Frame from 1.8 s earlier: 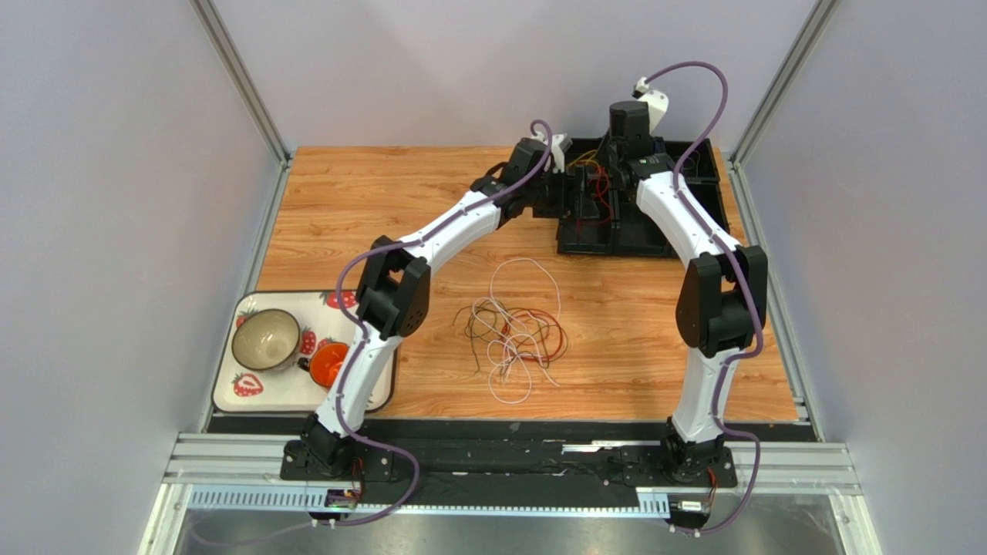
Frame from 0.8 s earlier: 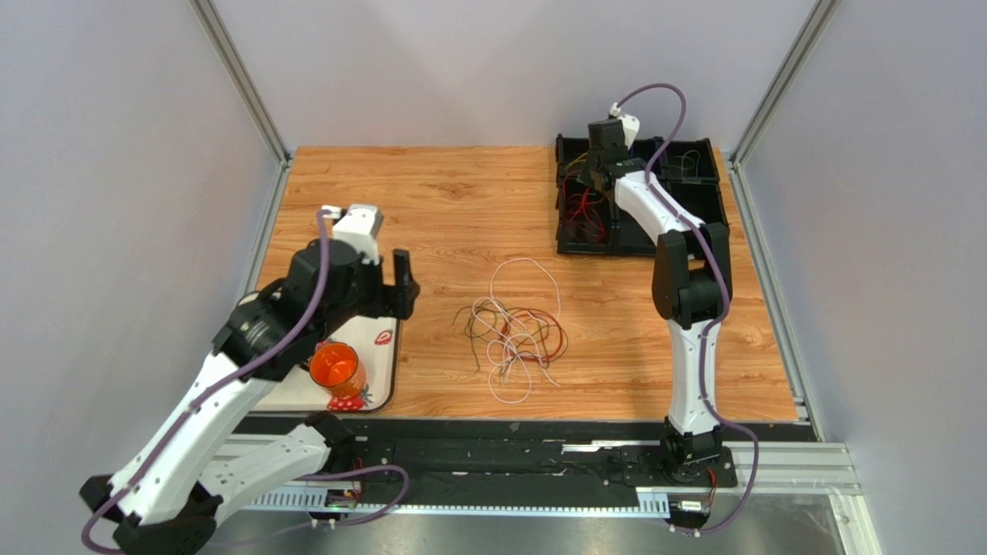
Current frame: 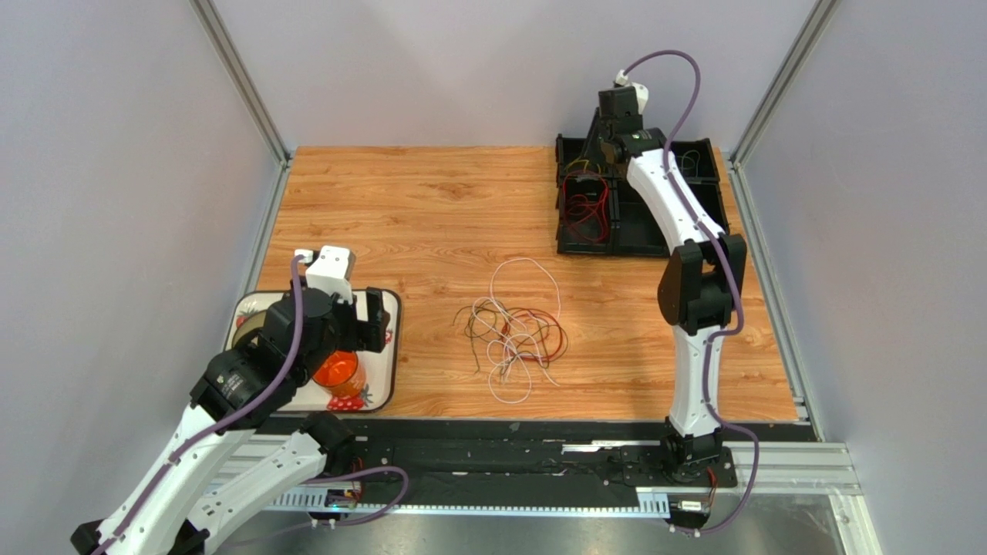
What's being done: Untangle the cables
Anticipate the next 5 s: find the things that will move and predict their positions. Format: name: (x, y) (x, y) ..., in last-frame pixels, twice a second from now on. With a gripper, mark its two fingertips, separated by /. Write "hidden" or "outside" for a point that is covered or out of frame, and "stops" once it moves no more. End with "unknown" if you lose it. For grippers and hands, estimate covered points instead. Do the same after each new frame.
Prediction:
white cable: (520, 321) (520, 321) (520, 321) (520, 321) (520, 321) (520, 321) (520, 321) (519, 322) (510, 324) (501, 236) (534, 154)
white cable: (507, 353) (507, 353) (507, 353) (507, 353) (507, 353) (507, 353) (507, 353) (507, 353) (507, 351) (489, 276) (521, 232)
robot's right gripper: (593, 153)/(606, 157) (604, 198)/(607, 199) (564, 255)/(585, 257) (527, 306)/(547, 301) (504, 322)/(522, 313) (498, 319)/(513, 311) (500, 309)/(516, 300) (494, 321)/(509, 311) (496, 300)/(496, 300) (498, 208)/(498, 208) (566, 110)/(566, 110)

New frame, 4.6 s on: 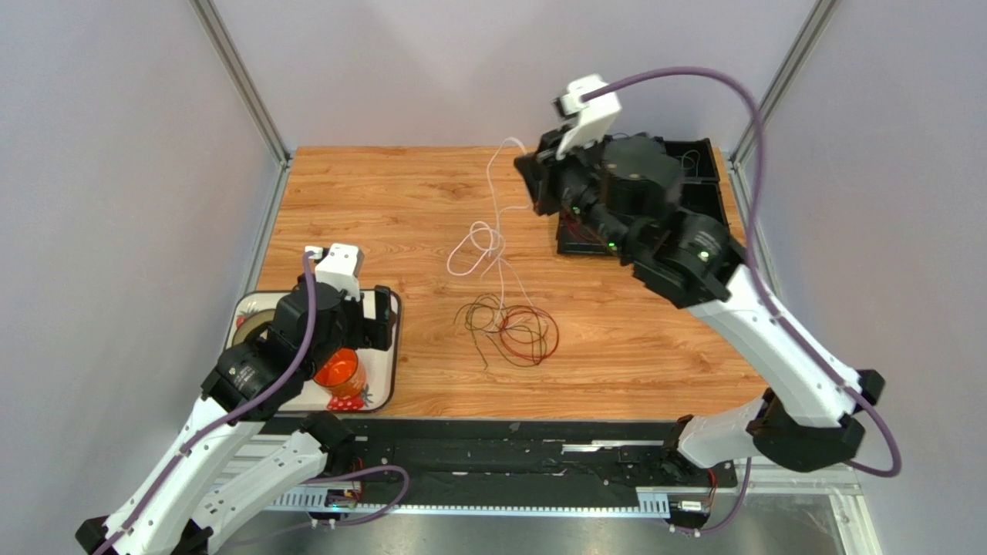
white cable: (498, 208) (549, 132) (541, 207) (550, 228) (562, 224) (572, 216) (573, 194) (628, 181) (686, 216) (653, 160) (648, 123)
white cable: (483, 253) (536, 224) (528, 277) (530, 279) (547, 286) (553, 279) (450, 233) (409, 224) (315, 257) (453, 281) (476, 330)
robot's left gripper: (346, 306)/(393, 315) (346, 306)/(393, 315) (413, 302)/(452, 313) (486, 305)/(520, 323) (519, 275)/(550, 294) (549, 288)/(549, 288) (437, 240)/(437, 240) (320, 253)/(320, 253) (313, 259)/(313, 259) (432, 276)/(432, 276) (475, 311)/(475, 311)
robot's right gripper: (517, 162)/(517, 162) (577, 59)/(577, 59) (553, 129)/(553, 129) (563, 167)/(563, 167) (575, 167)/(575, 167) (583, 168)/(583, 168) (629, 150)/(629, 150) (711, 145)/(711, 145) (715, 149)/(715, 149) (704, 97)/(704, 97) (692, 31)/(692, 31)

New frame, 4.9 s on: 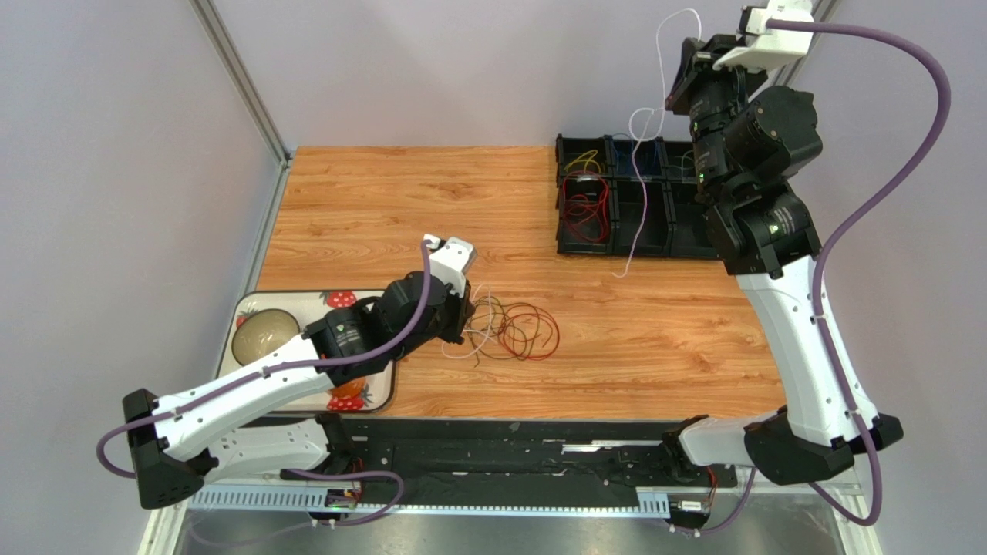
white cable: (649, 123) (641, 121) (642, 120) (656, 121) (654, 137) (647, 170) (647, 188) (640, 193) (642, 209) stops
white cable: (475, 328) (481, 339) (481, 346) stops
robot's left gripper: (473, 307)/(473, 307) (488, 333)/(488, 333) (483, 357)/(483, 357) (483, 365)/(483, 365) (489, 361)/(489, 361) (492, 360)/(492, 360) (493, 359)/(493, 359) stops
robot's right gripper: (691, 42)/(691, 42) outside outside (709, 7)/(709, 7) (682, 76)/(682, 76) (686, 135)/(686, 135) (690, 158)/(690, 158) (681, 179)/(681, 179) (704, 188)/(704, 188) (691, 187)/(691, 187) (662, 195)/(662, 195)

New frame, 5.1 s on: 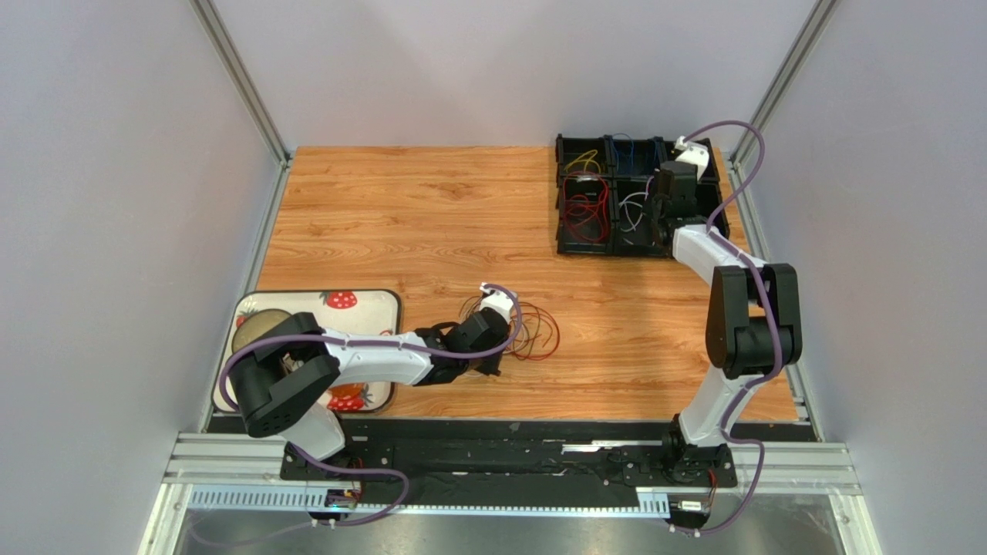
white cable: (638, 210) (637, 214) (637, 216) (641, 219) (644, 224) (649, 233) stops
robot's right gripper: (659, 199)/(659, 199) (636, 200)/(636, 200) (644, 202)/(644, 202) (637, 195)/(650, 199) (645, 194)/(666, 199) (643, 179)/(659, 184) (660, 248)/(685, 258) (672, 259)/(695, 271) (677, 260)/(695, 271) (676, 265)/(685, 271) (683, 251)/(697, 260)

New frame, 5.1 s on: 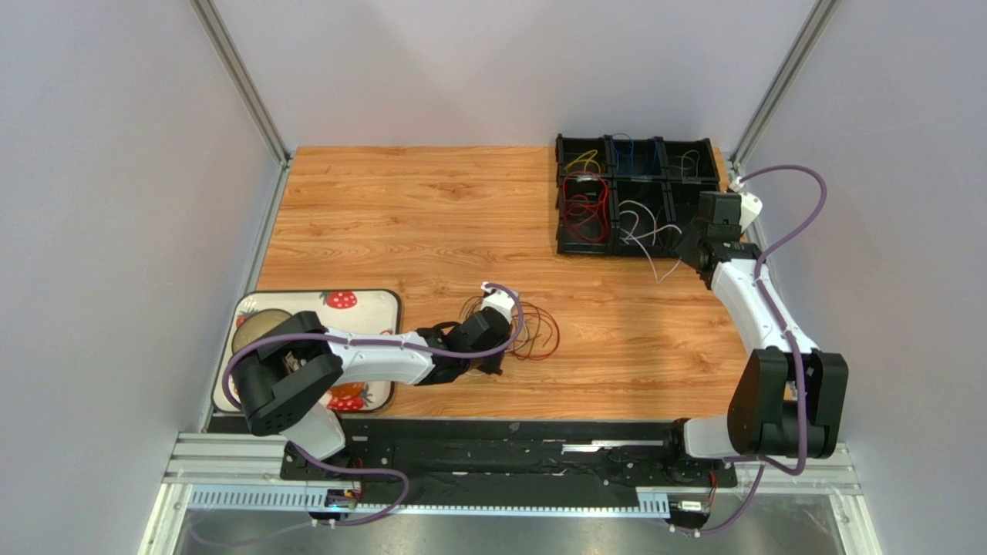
white cable: (649, 233) (648, 229) (642, 215) (637, 208) (639, 215) (641, 222) (651, 233) (651, 233) (650, 230) (647, 213) (646, 209)
robot's right gripper: (682, 249)/(696, 259) (677, 260)/(677, 260) (656, 199)/(656, 199) (638, 199)/(638, 199) (643, 218)/(643, 218) (643, 201)/(658, 207) (665, 173)/(686, 181) (664, 246)/(684, 255) (676, 238)/(681, 240) (666, 186)/(666, 186) (640, 193)/(640, 193)

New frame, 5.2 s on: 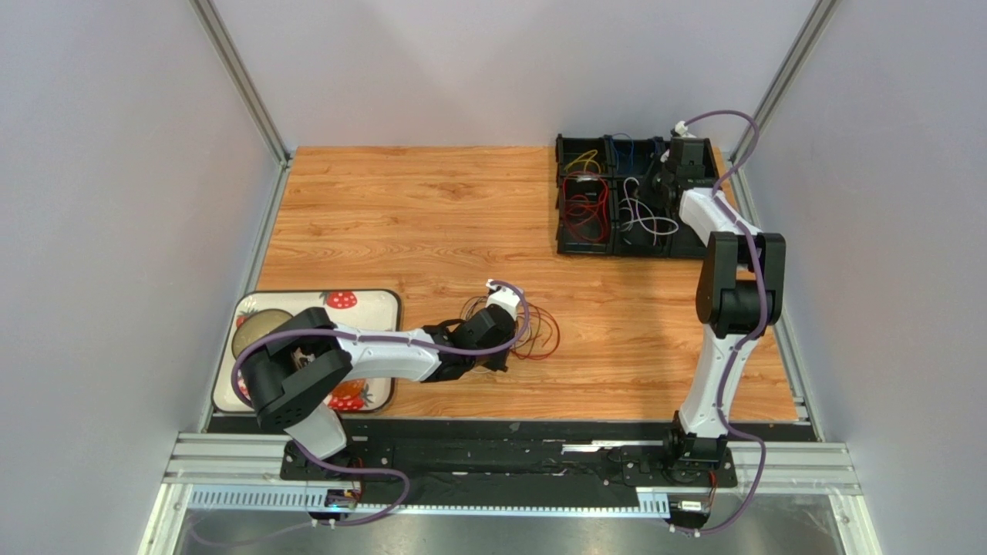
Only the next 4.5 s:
white cable: (481, 348) (481, 348) (481, 348) (481, 348) (481, 348) (481, 348) (481, 348) (481, 346) (493, 323) (506, 299)
robot's left gripper: (507, 351)/(507, 351) (507, 351)/(507, 351) (507, 351)/(507, 351) (507, 351)/(507, 351) (507, 351)/(507, 351) (507, 351)/(507, 351) (506, 352)/(506, 352) (504, 343)/(504, 343) (503, 313)/(503, 313) (501, 282)/(501, 282)
robot's right gripper: (635, 193)/(635, 193) (619, 197)/(619, 197) (616, 199)/(616, 199) (626, 187)/(639, 192) (634, 173)/(662, 181) (636, 170)/(666, 179) (616, 197)/(647, 208) (583, 250)/(612, 259) (562, 283)/(587, 290) (534, 296)/(557, 299)

